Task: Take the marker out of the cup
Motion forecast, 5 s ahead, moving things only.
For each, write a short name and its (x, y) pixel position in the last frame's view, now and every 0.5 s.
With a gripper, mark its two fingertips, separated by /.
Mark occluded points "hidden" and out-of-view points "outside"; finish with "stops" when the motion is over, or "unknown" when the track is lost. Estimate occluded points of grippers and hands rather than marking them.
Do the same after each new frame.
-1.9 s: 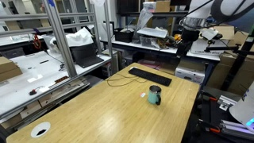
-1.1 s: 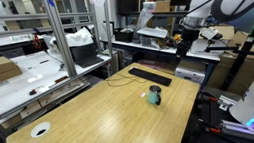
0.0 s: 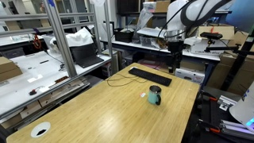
gripper: (177, 68)/(171, 72) (168, 67)/(161, 71) (167, 67)/(160, 71) (166, 71)/(158, 74) (160, 73)/(151, 76) (161, 75)/(151, 78) (160, 76)/(152, 79) (160, 77)/(154, 80) (157, 82)/(154, 84) (158, 86)/(154, 88) (159, 89)/(155, 91)

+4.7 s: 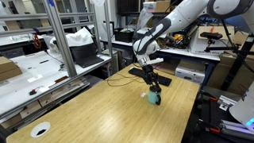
black and white marker: (155, 93) hidden hidden hidden (156, 93) (154, 87) (147, 88) (138, 89) (131, 92) (134, 96) (136, 100)
gripper: (158, 87)/(154, 89) (159, 89)/(155, 91) (160, 89)/(156, 91) (161, 91)/(157, 93) (160, 92)/(158, 93) (159, 87)/(157, 88) (161, 70)/(159, 71) (147, 77)/(145, 78) (136, 93)/(134, 94) (139, 103)/(138, 104) (140, 101)/(135, 103)

